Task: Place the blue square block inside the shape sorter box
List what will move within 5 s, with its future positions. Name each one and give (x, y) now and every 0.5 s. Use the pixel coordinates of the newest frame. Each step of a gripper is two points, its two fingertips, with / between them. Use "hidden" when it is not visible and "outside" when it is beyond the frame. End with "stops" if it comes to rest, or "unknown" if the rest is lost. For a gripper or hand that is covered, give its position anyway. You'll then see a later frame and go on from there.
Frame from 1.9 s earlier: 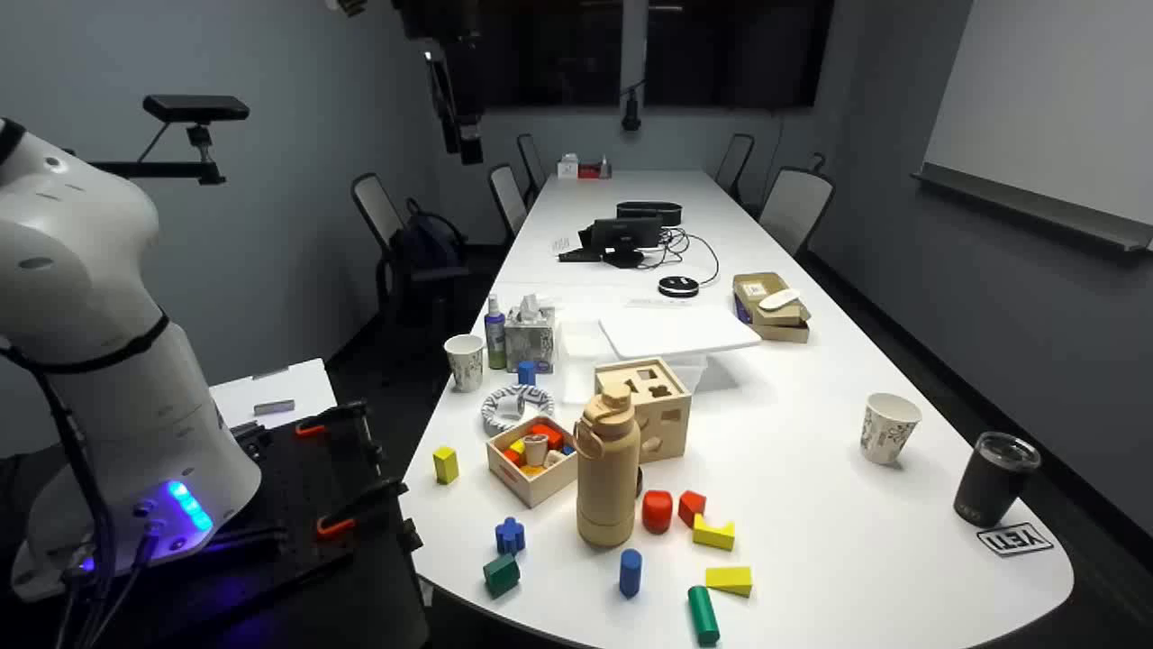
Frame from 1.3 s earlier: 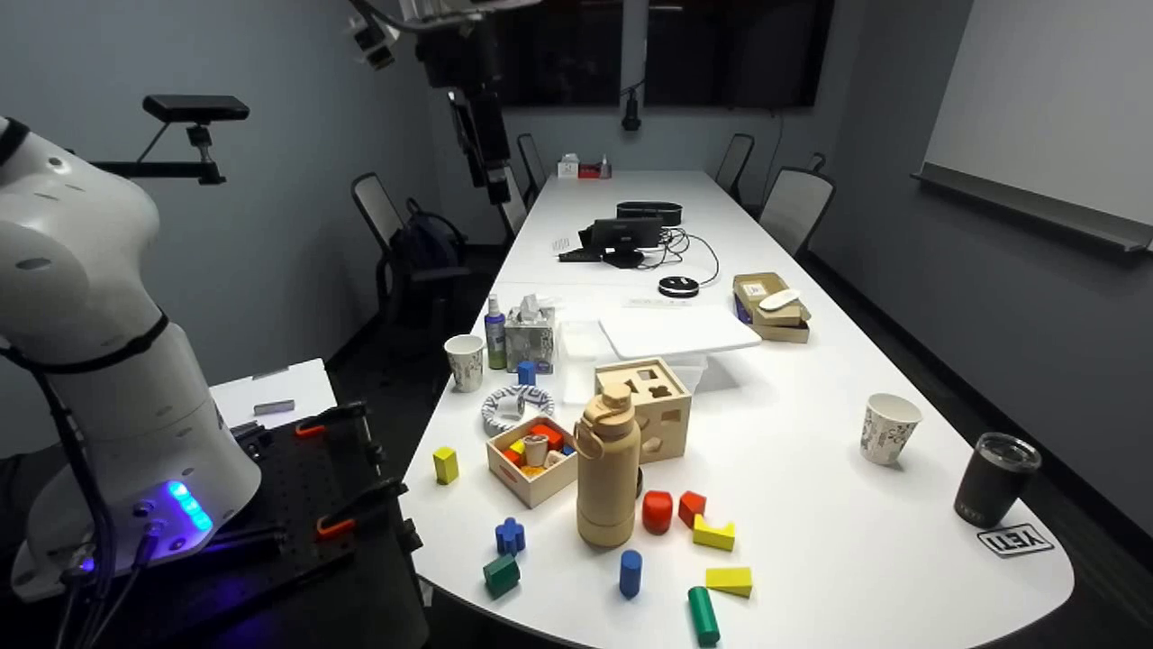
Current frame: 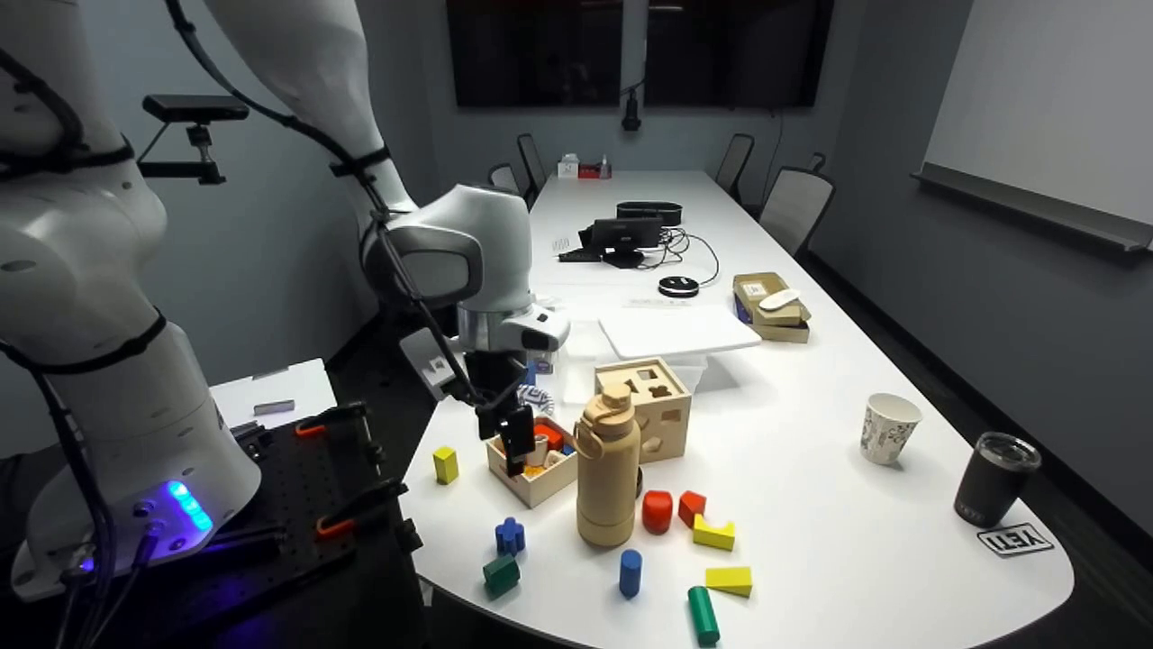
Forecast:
blue wooden block: (510, 535) (510, 535) (510, 535) (510, 535) (510, 535) (510, 535) (511, 536) (513, 537) (515, 530) (515, 467) (531, 366)
gripper: (516, 471)/(489, 438) (531, 523)/(496, 491) (526, 533)/(492, 501) (520, 538)/(488, 508) (521, 536)/(490, 507) (535, 534)/(503, 506) (524, 551)/(498, 524) (525, 545)/(512, 531) (526, 537)/(513, 522) (524, 478)/(512, 467) (538, 366)/(525, 358)

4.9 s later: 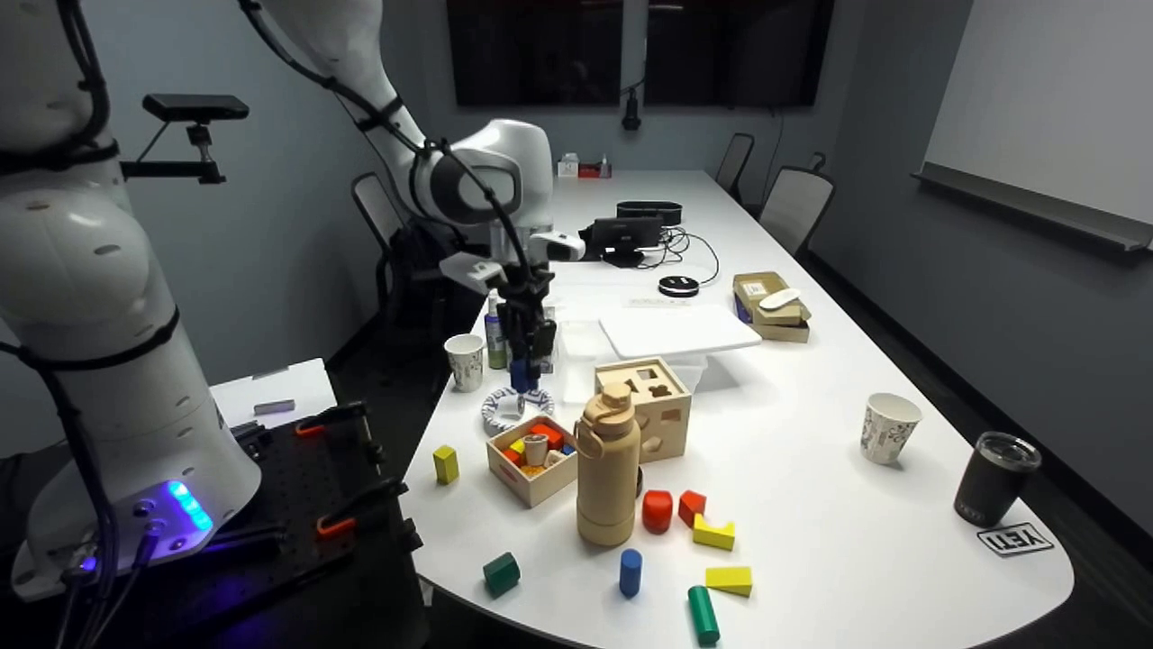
blue wooden block: (522, 375) (585, 309) (633, 279) (656, 304) (668, 329) (662, 350) (658, 361) (661, 362) (656, 377) stops
gripper: (533, 383)/(520, 375) (589, 292)/(576, 286) (655, 274)/(640, 267) (679, 304)/(665, 296) (681, 334)/(667, 325) (672, 359)/(658, 350) (668, 366)/(654, 356) (672, 365)/(659, 356) (665, 381)/(653, 371) (667, 384)/(654, 374) (674, 388)/(661, 378)

